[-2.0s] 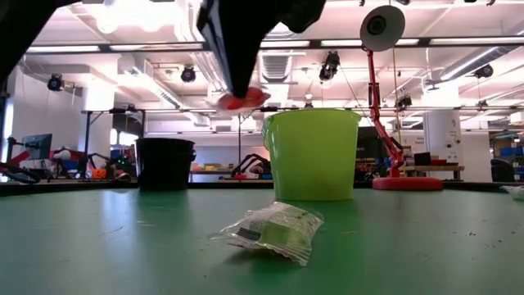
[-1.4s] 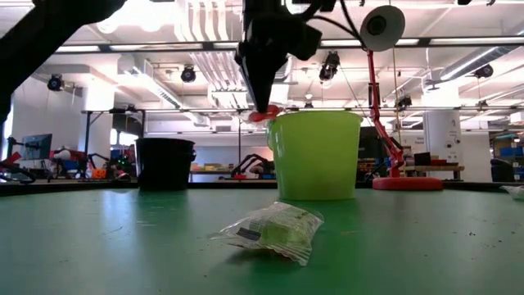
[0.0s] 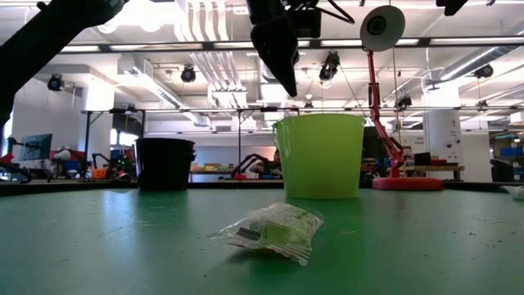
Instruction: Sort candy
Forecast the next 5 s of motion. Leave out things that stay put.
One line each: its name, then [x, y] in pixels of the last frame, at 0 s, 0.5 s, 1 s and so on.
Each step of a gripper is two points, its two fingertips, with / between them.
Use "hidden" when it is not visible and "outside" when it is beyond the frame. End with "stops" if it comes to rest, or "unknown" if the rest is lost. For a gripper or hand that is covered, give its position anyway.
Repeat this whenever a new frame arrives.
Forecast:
green candy in clear wrapper: [517, 193] [517, 193] [517, 193] [517, 193] [517, 193] [517, 193] [517, 193] [511, 193] [509, 168] [455, 125] [386, 77]
robot's left gripper: [293, 94]/[293, 93] [265, 89]/[263, 84] [256, 67]/[252, 59] [250, 39]/[247, 31] [244, 19]/[241, 9] stops
robot's right gripper: [443, 6]/[449, 13] [440, 14]/[440, 20] [433, 21]/[436, 27] [453, 46]/[466, 49] [492, 109]/[520, 101] [490, 156]/outside [507, 180]/outside [521, 201]/outside outside [429, 84]/[430, 84] [371, 69]/[371, 69]

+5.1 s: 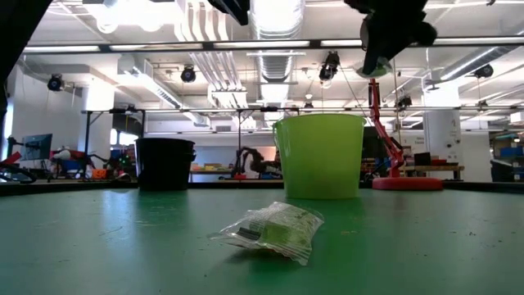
green candy in clear wrapper: [373, 68] [338, 65] hidden hidden hidden hidden hidden hidden hidden hidden hidden
green candy in printed clear wrapper: [272, 232] [272, 232] [272, 232] [272, 232] [272, 232] [272, 232] [272, 232] [272, 232] [271, 233] [263, 223] [253, 171]
robot's left gripper: [242, 22]/[244, 11] [240, 18]/[242, 7] [238, 12]/[240, 1] [238, 11]/outside [227, 5]/outside [198, 45]/[209, 36] [225, 83]/[245, 73] [237, 124]/[263, 111] [260, 196]/[299, 183] [223, 247]/[250, 249] [239, 158]/[239, 158]
robot's right gripper: [368, 73]/[368, 73] [330, 69]/[330, 69] [310, 68]/[313, 73] [328, 48]/[331, 54] [376, 40]/[376, 44] [393, 20]/[393, 26] [401, 9]/[401, 16] [403, 11]/[403, 18] [404, 13]/[403, 19] [406, 14]/[405, 20] [410, 16]/[409, 22]

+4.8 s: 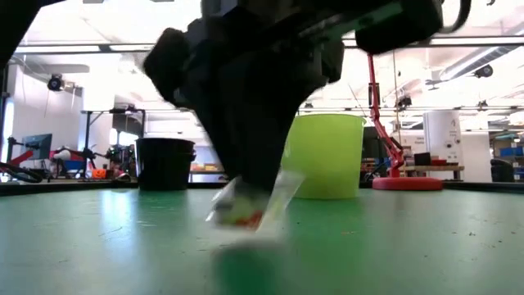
green candy in printed clear wrapper: [252, 206] [255, 117] [282, 82] [290, 89] [299, 95] hidden hidden hidden hidden hidden hidden
robot's left gripper: [251, 205]/[254, 205] [251, 117]/[251, 117] [278, 84]/[278, 84] [297, 95]/[297, 95] [303, 93]/[303, 93] [299, 99]/[301, 95] [292, 44]/[293, 36] outside outside outside [153, 38]/[149, 26]
robot's right gripper: [407, 14]/[406, 20] [418, 19]/[417, 24] [424, 13]/[423, 19] [423, 13]/[423, 19] [420, 15]/[422, 20] [412, 20]/[416, 24] [395, 6]/[398, 12] [403, 15]/[405, 22] [396, 28]/[396, 37] [398, 2]/[394, 14] outside/[397, 3]

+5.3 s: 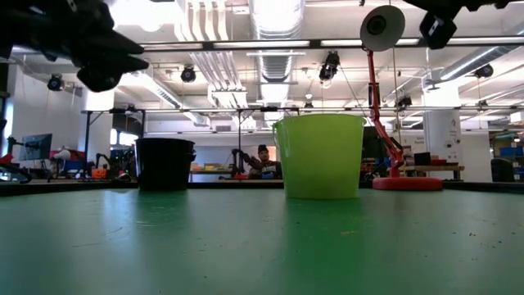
robot's left gripper: [148, 63]/[144, 51] [143, 84]/[138, 73] [142, 104]/[138, 94] [143, 121]/[141, 112] [146, 78]/[143, 68] [139, 80]/[134, 70] [138, 96]/[134, 87] stops
robot's right gripper: outside outside outside [418, 1]/[413, 13] outside/[412, 8] outside outside outside [425, 20]/[419, 28] [422, 56]/[414, 63] [424, 73]/[417, 79]

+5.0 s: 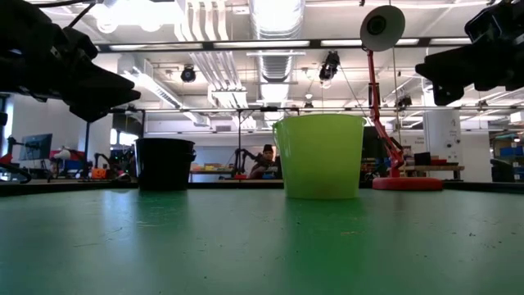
robot's left gripper: [139, 96]/[134, 88] [139, 96]/[134, 87] [139, 97]/[134, 88] [139, 101]/[135, 92] [140, 104]/[136, 96] [139, 98]/[135, 89] [138, 85]/[133, 79] [138, 81]/[132, 78] stops

